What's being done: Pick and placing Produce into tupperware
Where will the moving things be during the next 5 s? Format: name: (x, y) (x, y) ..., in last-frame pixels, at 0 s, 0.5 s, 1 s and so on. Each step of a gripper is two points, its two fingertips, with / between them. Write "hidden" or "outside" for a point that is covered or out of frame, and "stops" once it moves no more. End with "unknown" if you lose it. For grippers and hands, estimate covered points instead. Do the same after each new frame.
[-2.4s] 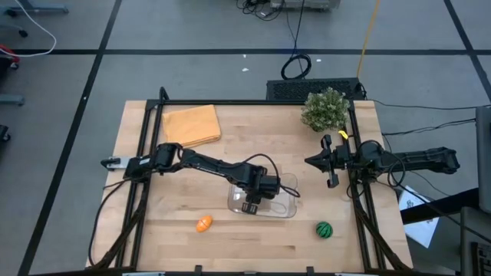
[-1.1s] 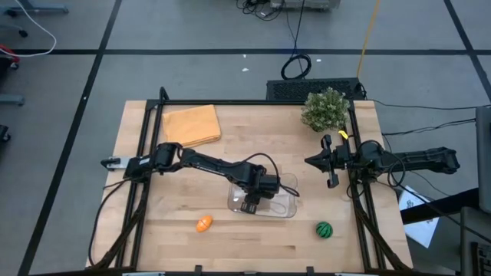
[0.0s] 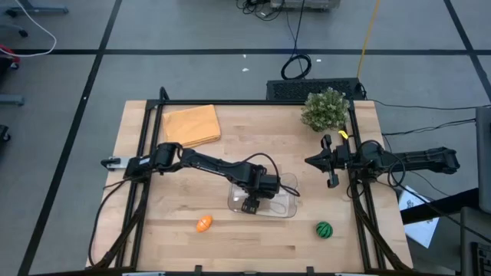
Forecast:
robot's left gripper: (260, 188)/(256, 202) (260, 187)/(255, 201) (262, 186)/(257, 200) (262, 185)/(257, 199) (262, 185)/(259, 194) (260, 189)/(260, 190) (260, 189)/(260, 189) (257, 175)/(257, 175) (251, 163)/(251, 164) (246, 165)/(246, 165) (226, 136)/(226, 136)

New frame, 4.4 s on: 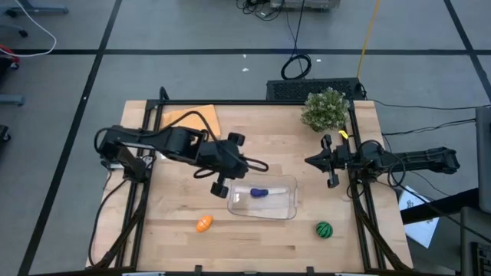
robot's left gripper: (248, 168)/(248, 168) (231, 141)/(231, 142) (209, 123)/(209, 123) (199, 121)/(199, 121) (204, 141)/(204, 141) (190, 140)/(190, 140) (194, 149)/(194, 149) (199, 160)/(199, 160) stops
robot's right gripper: (305, 159)/(305, 159) (305, 159)/(305, 159) (305, 159)/(305, 159) (305, 159)/(305, 159) (305, 159)/(305, 159) (304, 160)/(304, 160) (304, 160)/(304, 160) (304, 160)/(304, 160) (302, 163)/(302, 163) (306, 176)/(306, 176) (308, 179)/(308, 179)

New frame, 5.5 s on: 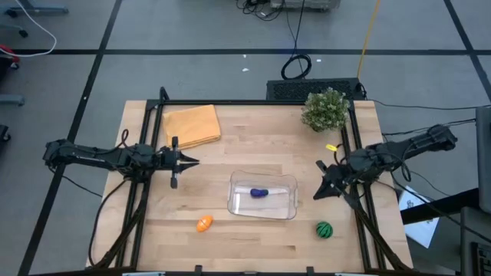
robot's right gripper: (314, 199)/(314, 199) (315, 210)/(315, 210) (321, 220)/(321, 220) (325, 229)/(325, 229) (323, 230)/(323, 230) (323, 235)/(324, 232) (324, 239)/(320, 224) (329, 236)/(321, 222) (329, 234)/(320, 221) (328, 236)/(319, 223) (328, 239)/(317, 224)

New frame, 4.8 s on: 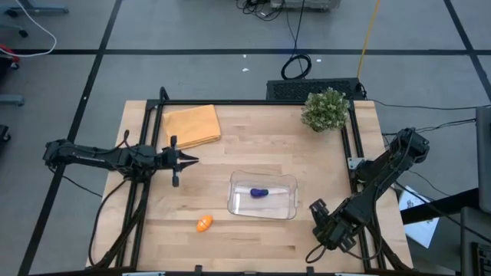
robot's right gripper: (328, 237)/(318, 224) (330, 238)/(318, 220) (328, 240)/(317, 222) (327, 241)/(316, 223) (327, 240)/(316, 223) (325, 240)/(316, 226) (325, 239)/(316, 224) (323, 236)/(315, 221) (323, 234)/(315, 218) (320, 229)/(314, 213) (318, 217)/(314, 200)

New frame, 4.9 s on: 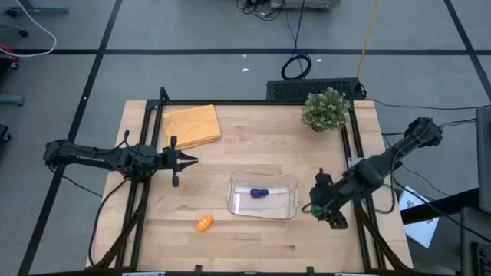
green toy watermelon: (319, 210) (317, 201) (312, 192) (306, 177) (300, 163) (296, 153) (292, 153) (278, 152) (277, 153) (282, 167) (283, 169)
robot's right gripper: (319, 220)/(314, 203) (316, 210)/(312, 194) (311, 202)/(308, 186) (304, 185)/(301, 168) (296, 169)/(296, 152) (292, 160)/(294, 142) (289, 159)/(291, 142) (272, 160)/(272, 143) (272, 162)/(271, 147) (277, 174)/(276, 159) (280, 176)/(280, 160)

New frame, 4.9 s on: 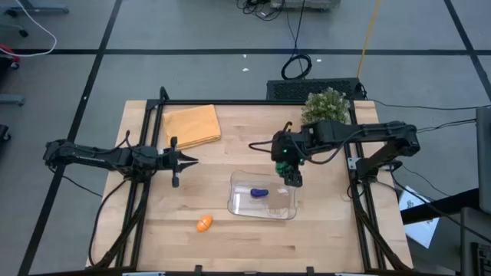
green toy watermelon: (284, 168) (279, 172) (274, 183) (270, 188) (272, 189) (276, 188) (279, 188) (278, 193) hidden hidden hidden
robot's right gripper: (280, 176)/(280, 160) (276, 179)/(276, 163) (272, 190)/(270, 175) (264, 195)/(262, 180) (266, 192)/(268, 177) (271, 195)/(273, 181) (276, 195)/(275, 180) (277, 201)/(274, 186) (276, 203)/(271, 188) (276, 205)/(270, 191) (275, 207)/(269, 193)

